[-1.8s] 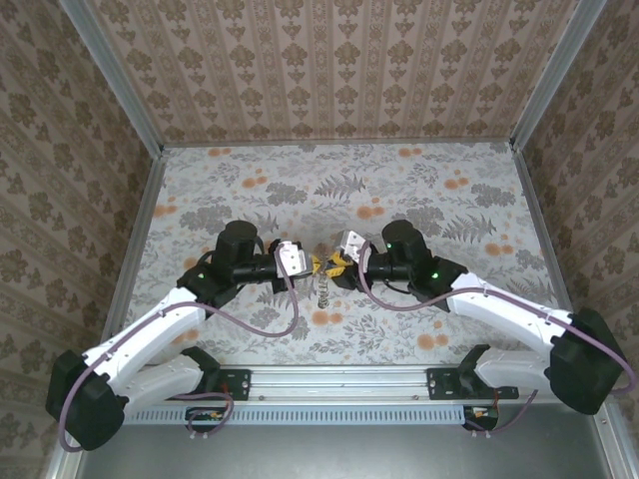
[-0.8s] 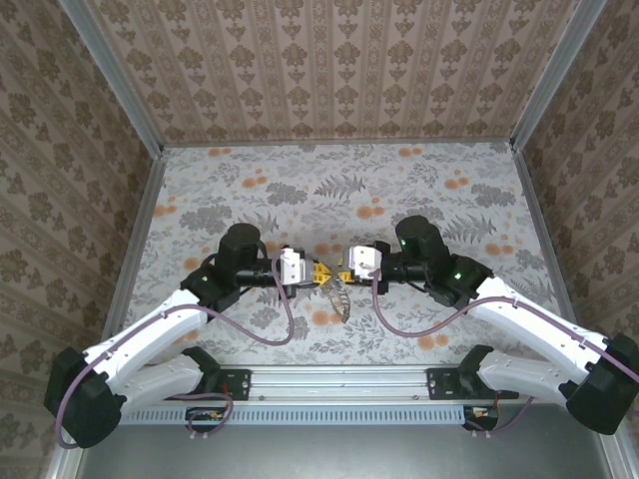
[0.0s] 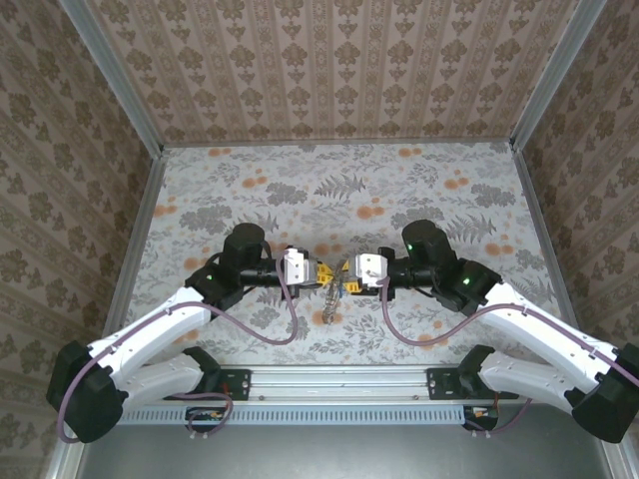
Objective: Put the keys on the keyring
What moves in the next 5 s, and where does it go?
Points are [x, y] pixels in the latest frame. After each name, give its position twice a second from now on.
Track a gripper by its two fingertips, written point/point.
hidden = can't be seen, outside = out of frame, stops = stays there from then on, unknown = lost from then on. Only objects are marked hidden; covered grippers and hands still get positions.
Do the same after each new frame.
large metal keyring plate: [332, 294] [338, 294] [347, 292] [349, 291] [345, 291] [341, 292] [343, 295] [350, 296] stops
blue-headed key: [340, 289] hidden hidden hidden hidden hidden [355, 293] [360, 295] stops
robot's left gripper: [332, 276]/[332, 276] [335, 277]/[335, 277] [341, 268]/[341, 275] [342, 274]/[342, 274] [345, 274]/[345, 274] [347, 274]/[347, 274] [347, 275]/[347, 278] [350, 276]/[350, 283] [353, 277]/[352, 285] [353, 274]/[353, 281] [354, 276]/[354, 280]
robot's right gripper: [344, 284]/[344, 270] [340, 277]/[340, 275] [343, 274]/[343, 274] [348, 276]/[348, 269] [348, 278]/[349, 273] [347, 278]/[348, 271] [350, 279]/[350, 278] [355, 281]/[355, 280] stops

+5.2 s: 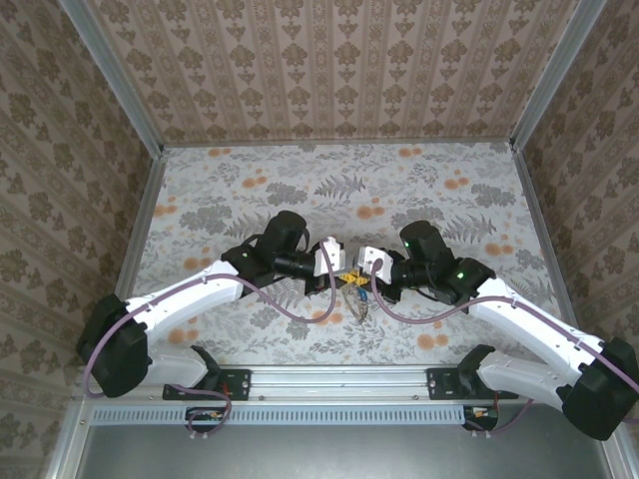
robot's right gripper: [356, 280]/[356, 279] [360, 286]/[361, 276] [361, 287]/[361, 283] [364, 288]/[366, 276] [362, 284]/[363, 275] [361, 282]/[362, 281] [358, 283]/[358, 281] [369, 289]/[371, 275] [367, 289]/[369, 275] [365, 284]/[365, 277] [361, 281]/[361, 279]

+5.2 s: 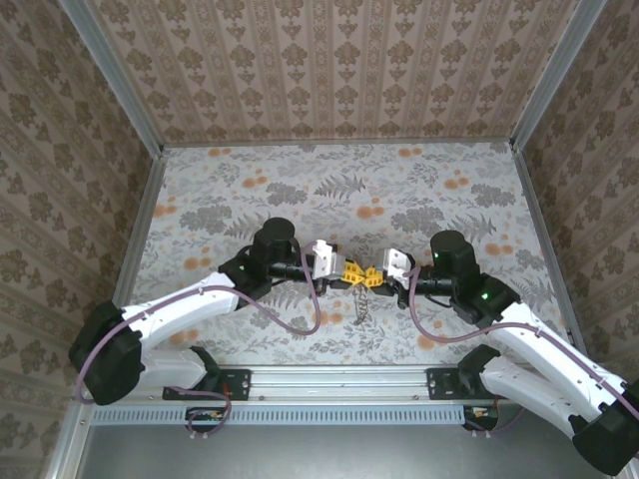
robot's left gripper: [363, 278]/[363, 279] [350, 261]/[350, 278] [358, 266]/[359, 281] [359, 271]/[359, 280] [361, 270]/[361, 277] [360, 275]/[360, 275] [359, 274]/[359, 274] [359, 272]/[359, 272] [362, 271]/[362, 271] [364, 273]/[364, 273] [363, 276]/[363, 276]
robot's right gripper: [362, 280]/[362, 279] [368, 277]/[368, 276] [366, 281]/[366, 279] [365, 277]/[365, 276] [364, 276]/[364, 275] [363, 278]/[364, 273] [371, 275]/[373, 264] [365, 274]/[365, 273] [361, 280]/[363, 271] [366, 279]/[367, 273] [367, 277]/[367, 274]

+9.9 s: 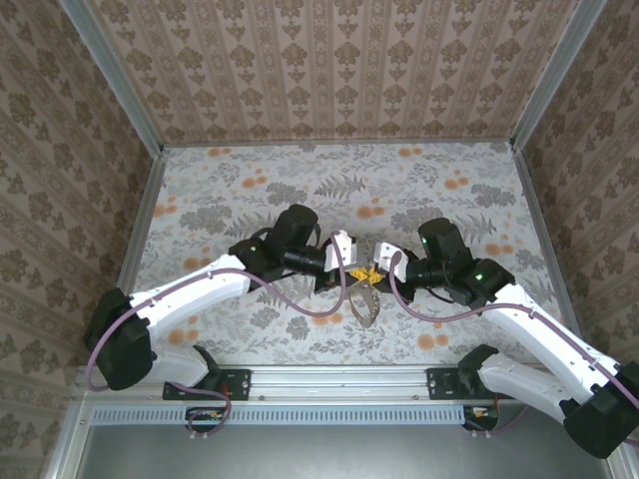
large metal keyring plate: [363, 299] [355, 301] [355, 303] [361, 303] [358, 300] [346, 305] [347, 303] [349, 303] [349, 304] [345, 306] [343, 303]
yellow-headed key: [357, 282] [349, 287] [345, 291] [344, 293] [342, 291] [338, 292] hidden hidden [339, 294] stops
robot's left gripper: [365, 277]/[365, 277] [351, 277]/[351, 277] [349, 281]/[349, 281] [348, 284]/[348, 284] [344, 284]/[344, 284] [342, 283]/[342, 283] [345, 281]/[345, 281] [344, 283]/[344, 283] [343, 284]/[343, 284] [343, 284]/[343, 284] [339, 279]/[339, 279]
robot's right gripper: [367, 279]/[368, 278] [367, 285]/[368, 273] [358, 294]/[359, 275] [350, 294]/[352, 276] [353, 286]/[354, 285] [358, 286]/[358, 285] [364, 285]/[364, 284] [361, 292]/[362, 277] [350, 298]/[353, 278] [337, 296]/[343, 276] [344, 278]/[345, 276]

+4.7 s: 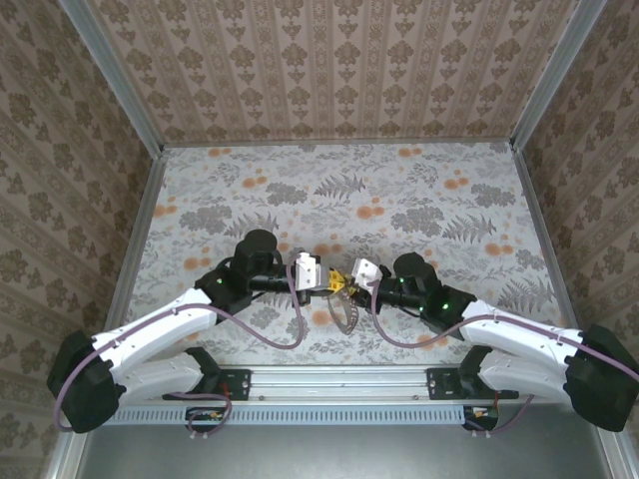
large metal keyring plate: [343, 306] [342, 301] [346, 298] [359, 291] [354, 276] [338, 268] [299, 278] [277, 297] [291, 299] [305, 280] [325, 274]
yellow-headed key: [337, 293] [332, 293] [336, 290] hidden hidden [340, 277] [302, 278] [273, 297] [272, 314] [271, 297] [289, 282]
robot's left gripper: [343, 284]/[343, 284] [339, 278]/[339, 278] [339, 278]/[339, 278] [331, 262]/[334, 275] [268, 232]/[284, 246] [213, 239]/[239, 242] [188, 251]/[218, 242] [184, 254]/[213, 243] [186, 256]/[216, 246] [189, 257]/[218, 247] [196, 263]/[227, 253]
robot's right gripper: [338, 288]/[342, 278] [347, 280]/[347, 279] [349, 282]/[349, 281] [363, 271]/[363, 269] [385, 245]/[384, 244] [372, 217]/[371, 216] [311, 235]/[311, 234] [311, 272]/[310, 270] [311, 282]/[311, 281] [335, 259]/[335, 258] [364, 259]/[365, 256]

